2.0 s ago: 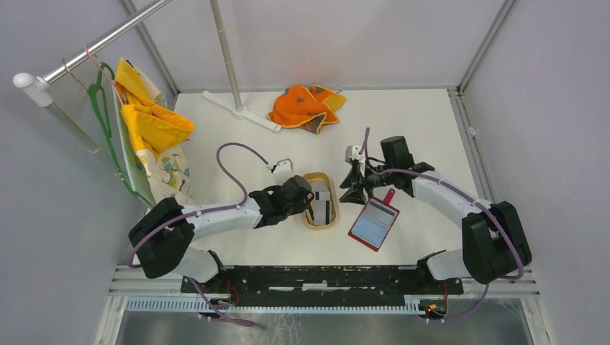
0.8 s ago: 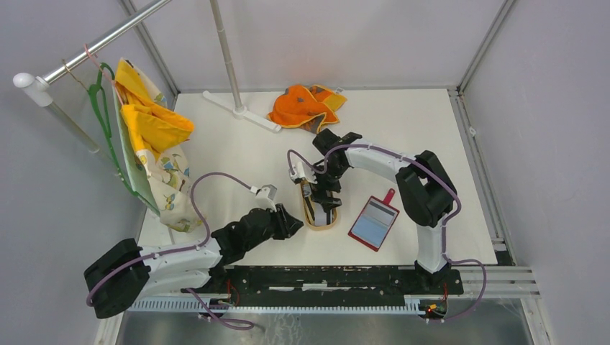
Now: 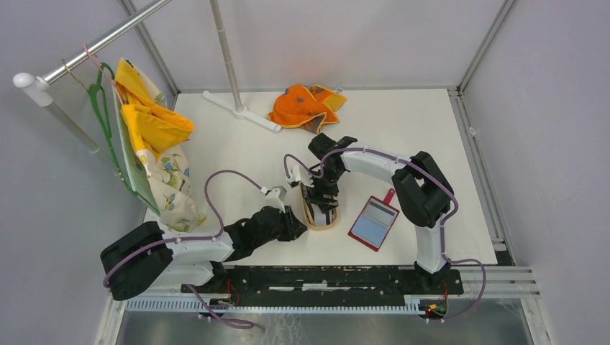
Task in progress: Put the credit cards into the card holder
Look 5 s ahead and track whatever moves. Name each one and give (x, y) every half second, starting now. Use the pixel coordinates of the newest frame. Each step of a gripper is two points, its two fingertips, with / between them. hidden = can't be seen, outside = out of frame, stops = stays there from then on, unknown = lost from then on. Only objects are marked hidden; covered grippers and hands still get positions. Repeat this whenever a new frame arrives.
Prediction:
oval wooden tray of cards: (319, 201) (319, 201) (319, 201) (321, 200) (323, 204) (326, 212) stops
silver credit card with black stripe: (322, 209) (321, 209) (321, 209) (322, 209) (324, 213) (326, 220) (328, 222) (330, 222) (330, 221) (329, 218) (328, 214)
robot's left gripper: (302, 227)/(306, 227) (304, 226)/(307, 226) (305, 226)/(309, 226) (306, 226)/(310, 226) (307, 227)/(310, 227) (308, 226)/(312, 226) (309, 226)/(312, 226) (310, 225)/(314, 225) (309, 224)/(314, 224) (302, 213)/(310, 214) (299, 208)/(315, 213)
robot's right gripper: (323, 212)/(319, 195) (323, 215)/(320, 202) (325, 210)/(323, 195) (327, 213)/(325, 198) (326, 213)/(324, 204) (325, 214)/(324, 209) (328, 216)/(327, 212) (329, 222)/(328, 216) (333, 226)/(332, 223) (330, 216)/(330, 216) (328, 210)/(328, 210)

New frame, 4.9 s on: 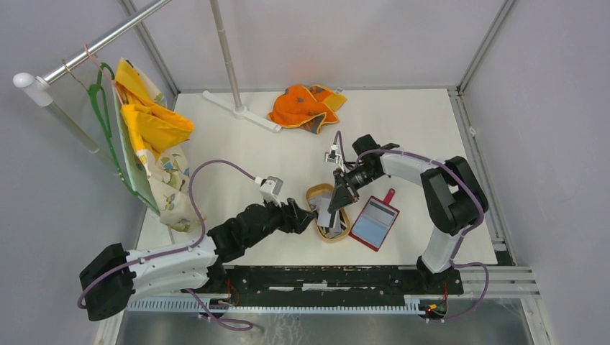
silver credit card with black stripe: (328, 214) (325, 207) (325, 207) (326, 207) (331, 207) (325, 193) (323, 178) (329, 180) (342, 183) (350, 185) (362, 175)
robot's left gripper: (299, 209)/(314, 213) (307, 205)/(319, 209) (310, 203)/(318, 203) (323, 207)/(325, 207) (330, 205)/(330, 205) (322, 192)/(322, 192) (321, 175)/(321, 175) (325, 179)/(325, 179) (340, 182)/(340, 182) (349, 185)/(349, 185) (336, 187)/(342, 191)
robot's right gripper: (329, 209)/(329, 209) (328, 204)/(328, 204) (327, 204)/(327, 204) (328, 205)/(328, 205) (330, 195)/(327, 195) (349, 177)/(356, 154) (356, 193)/(366, 165) (357, 196)/(360, 174) (357, 186)/(356, 177) (357, 182)/(357, 181) (365, 173)/(365, 173)

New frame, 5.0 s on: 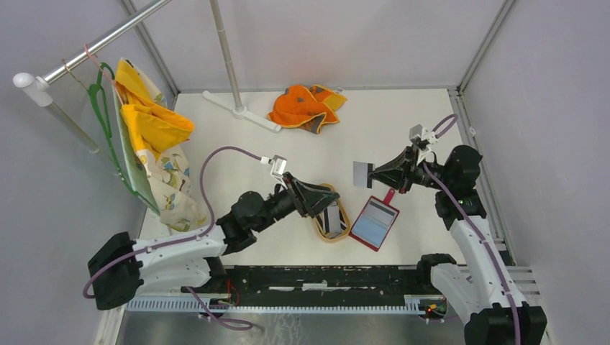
oval wooden tray of cards: (328, 213) (328, 213) (326, 212) (319, 202) (317, 194) stops
silver credit card with black stripe: (363, 174) (381, 175) (382, 180) (381, 183) (381, 187) (381, 189) (381, 190) (381, 191) (370, 206) (365, 211) (368, 211)
red card holder: (374, 223) (374, 223) (374, 223) (374, 223) (374, 223) (375, 221) (372, 220) (368, 220) (363, 227) stops
robot's left gripper: (331, 189)/(339, 194) (343, 249)/(346, 251) (353, 246)/(353, 246) (336, 232)/(336, 233) (333, 230)/(342, 235) (376, 234)/(385, 242) (373, 231)/(385, 243) (369, 235)/(372, 239) (341, 236)/(351, 247) (335, 235)/(347, 241) (330, 237)/(344, 241)
robot's right gripper: (369, 172)/(369, 172) (386, 173)/(386, 173) (387, 177)/(387, 177) (385, 181)/(385, 181) (385, 184)/(385, 184) (385, 186)/(385, 186) (385, 187)/(385, 187) (385, 188)/(385, 188) (373, 205)/(373, 205) stops

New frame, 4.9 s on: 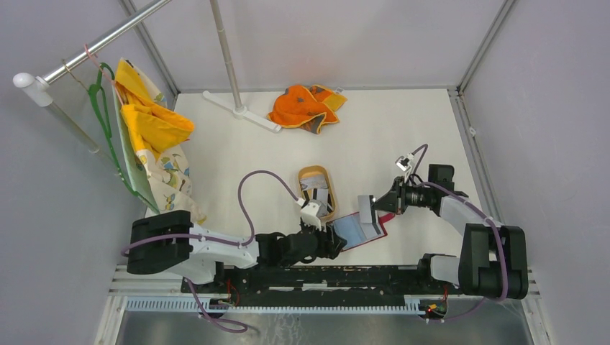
silver credit card with black stripe: (368, 210) (367, 217) (367, 222) (367, 222) (367, 223) stops
robot's left gripper: (331, 235)/(346, 240) (338, 237)/(346, 240) (343, 238)/(350, 240) stops
robot's right gripper: (371, 205)/(371, 205) (370, 217)/(370, 217) (368, 218)/(368, 218) (369, 219)/(369, 219) (368, 219)/(368, 219) (368, 221)/(368, 221) stops

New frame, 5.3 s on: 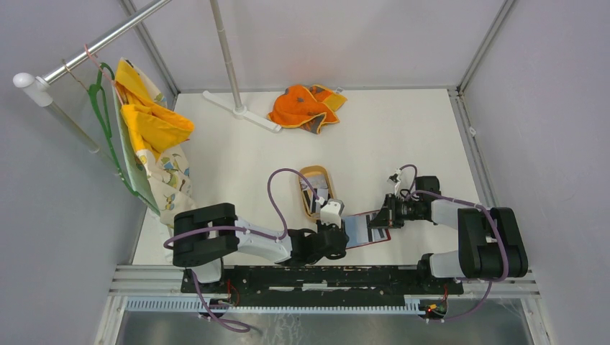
robot's right gripper: (368, 225)/(368, 225) (366, 225)/(366, 225) (361, 227)/(361, 227) (357, 227)/(361, 226) (360, 225)/(365, 222) (362, 225)/(367, 221) (359, 227)/(364, 221) (360, 225)/(367, 217) (361, 224)/(368, 212) (367, 215)/(371, 208) (372, 210)/(372, 210)

